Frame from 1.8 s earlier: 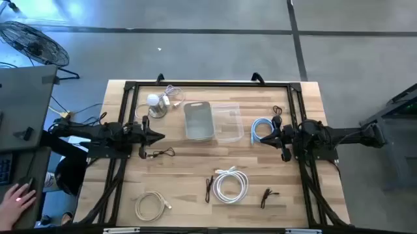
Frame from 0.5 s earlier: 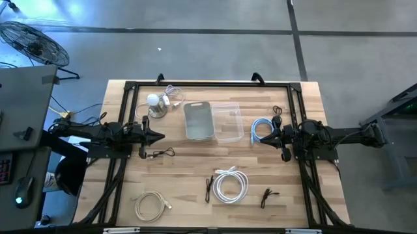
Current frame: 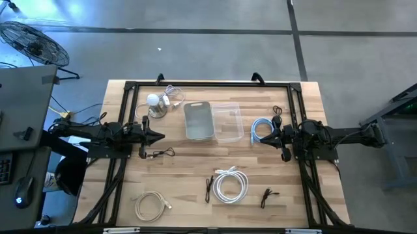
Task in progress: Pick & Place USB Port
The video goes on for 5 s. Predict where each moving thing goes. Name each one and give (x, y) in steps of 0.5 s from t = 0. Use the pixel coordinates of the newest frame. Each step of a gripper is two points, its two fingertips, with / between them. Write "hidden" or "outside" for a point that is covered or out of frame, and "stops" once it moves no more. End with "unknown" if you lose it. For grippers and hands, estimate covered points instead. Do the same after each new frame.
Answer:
robot's left gripper: (165, 137)/(165, 137) (165, 136)/(165, 136) (165, 131)/(165, 131) (164, 129)/(164, 129) (164, 139)/(164, 139) (161, 141)/(160, 142) (165, 151)/(164, 155) (168, 146)/(166, 153) (170, 146)/(168, 153) (171, 147)/(169, 154) (173, 147)/(172, 149)
robot's right gripper: (260, 141)/(260, 141) (260, 141)/(260, 141) (260, 141)/(260, 141) (260, 138)/(260, 138) (260, 136)/(260, 135) (259, 135)/(259, 129) (259, 132)/(260, 122) (259, 135)/(259, 126) (259, 136)/(259, 126) (259, 138)/(258, 128) (259, 140)/(258, 131)

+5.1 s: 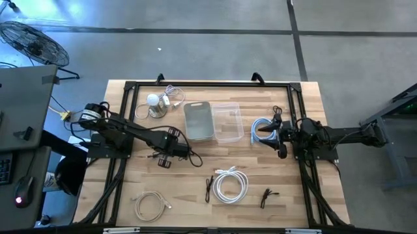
black USB cable: (162, 153) (162, 152) hidden (198, 135) (218, 131) (225, 132) (227, 135) (227, 135) (228, 133) (229, 129) (230, 125)
robot's left gripper: (173, 148)/(173, 148) (172, 145)/(172, 145) (177, 137)/(177, 137) (206, 130)/(206, 130) (224, 125)/(224, 125) (231, 128)/(231, 128) (232, 130)/(232, 130) (232, 132)/(232, 132) (232, 133)/(231, 134) (222, 128)/(220, 134) (207, 117)/(205, 124)
robot's right gripper: (259, 140)/(258, 131) (259, 141)/(257, 131) (259, 140)/(258, 130) (260, 138)/(260, 126) (254, 139)/(253, 127) (241, 140)/(241, 128) (229, 144)/(228, 132) (226, 138)/(226, 136) (227, 132)/(227, 131) (228, 124)/(228, 123) (233, 109)/(233, 108)

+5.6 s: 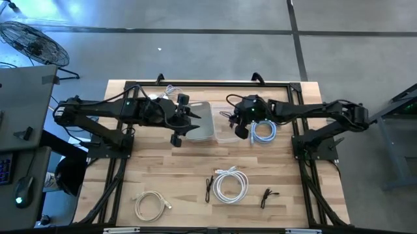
coiled blue cable: (263, 130) (263, 130) (263, 130) (263, 130) (263, 130) (263, 130) (262, 130) (262, 130) (262, 128) (258, 133) (251, 142)
robot's left gripper: (201, 117)/(200, 125) (200, 118)/(199, 126) (199, 117)/(197, 125) (199, 117)/(197, 125) (199, 117)/(197, 125) (199, 119)/(197, 127) (199, 121)/(197, 129) (199, 122)/(198, 130) (200, 123)/(198, 131) (216, 134)/(213, 141) (222, 140)/(218, 145)
robot's right gripper: (229, 121)/(229, 119) (228, 124)/(230, 115) (256, 122)/(259, 113) (264, 136)/(266, 126) (264, 142)/(265, 133) (264, 144)/(265, 135) (260, 145)/(260, 136) (260, 141)/(260, 140) (262, 138)/(262, 137) (250, 146)/(250, 145) (247, 159)/(246, 157)

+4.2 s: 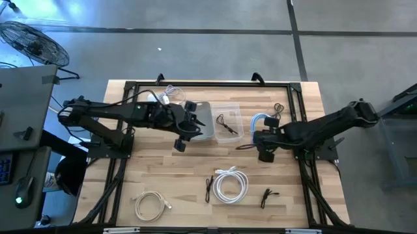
coiled blue cable: (263, 127) (255, 136) (248, 146) (242, 154) (238, 159) (234, 162) (229, 160) (230, 153) (229, 145) (221, 130) (204, 113)
robot's left gripper: (206, 127)/(203, 134) (221, 137)/(217, 142) (223, 139)/(219, 144) (225, 138)/(221, 143) (226, 146)/(222, 150) (227, 149)/(222, 153) (228, 151)/(223, 155) (228, 146)/(227, 147) (227, 136)/(227, 138) (217, 122)/(216, 124) (194, 107)/(194, 108)
robot's right gripper: (259, 139)/(259, 137) (247, 157)/(246, 155) (246, 161)/(246, 159) (247, 167)/(246, 165) (243, 172)/(243, 170) (241, 173)/(240, 171) (235, 171)/(235, 170) (233, 167)/(232, 166) (232, 160)/(230, 149) (242, 149)/(243, 136) (246, 144)/(247, 132)

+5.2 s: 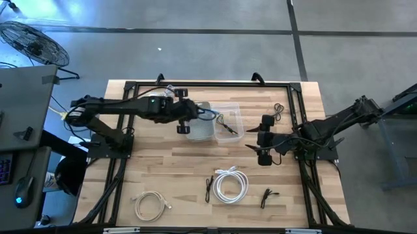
coiled white cable: (231, 186) (231, 186) (231, 186) (231, 186) (231, 186) (231, 186) (231, 186) (231, 186) (231, 186) (236, 190) (238, 191)
robot's left gripper: (193, 108)/(193, 110) (195, 116)/(195, 117) (192, 113)/(192, 115) (194, 109)/(194, 116) (195, 97)/(195, 105) (190, 104)/(189, 113) (191, 126)/(187, 135) (191, 132)/(187, 140) (190, 138)/(187, 147) (193, 145)/(190, 154) (197, 146)/(195, 156)
robot's right gripper: (246, 144)/(247, 132) (246, 145)/(247, 133) (247, 148)/(247, 135) (248, 149)/(248, 137) (248, 149)/(248, 137) (249, 150)/(249, 138) (251, 163)/(250, 152) (242, 177)/(242, 167) (239, 186)/(238, 175) (239, 184)/(239, 176) (238, 178)/(238, 178)

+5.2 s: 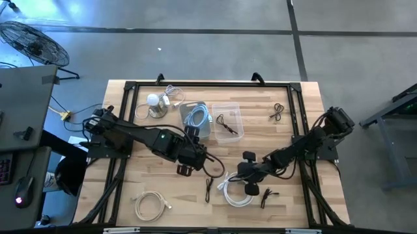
coiled white cable: (238, 189) (239, 184) (241, 178) (242, 172) (241, 166) (240, 162) (238, 160) (233, 151) (224, 140) (195, 110) (189, 102)
robot's left gripper: (199, 144)/(197, 154) (205, 147)/(203, 156) (225, 156)/(222, 165) (228, 156)/(226, 165) (232, 164)/(228, 174) (237, 173)/(232, 183) (241, 170)/(238, 178) (240, 170)/(239, 171) (227, 156)/(226, 156) (198, 125)/(198, 125) (193, 117)/(193, 118)
robot's right gripper: (237, 177)/(237, 177) (241, 173)/(241, 173) (247, 166)/(247, 166) (251, 161)/(251, 160) (252, 155)/(252, 155) (247, 153)/(248, 153) (246, 152)/(246, 152) (246, 153)/(246, 152) (250, 158)/(253, 151) (251, 155)/(255, 148) (253, 150)/(258, 143)

